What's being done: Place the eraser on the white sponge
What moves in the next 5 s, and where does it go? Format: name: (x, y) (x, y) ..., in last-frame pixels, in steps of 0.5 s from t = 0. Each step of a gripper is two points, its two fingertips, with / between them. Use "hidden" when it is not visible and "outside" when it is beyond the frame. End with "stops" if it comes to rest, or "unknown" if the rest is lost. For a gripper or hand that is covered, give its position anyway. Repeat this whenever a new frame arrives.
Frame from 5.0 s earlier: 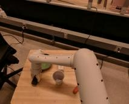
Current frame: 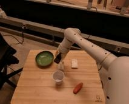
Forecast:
black eraser: (58, 58) (60, 58) (61, 58) (62, 58) (64, 58) (65, 58) (67, 58) (68, 58) (70, 58) (71, 58) (73, 58)
robot's right gripper: (58, 59)/(57, 58) (61, 59)/(61, 58) (64, 59)/(63, 59) (66, 60)/(65, 59) (68, 60)/(67, 59) (69, 60)/(68, 59) (70, 59)/(69, 59) (71, 59)/(70, 58) (72, 60)/(70, 57) (73, 61)/(70, 56) (74, 61)/(70, 55)

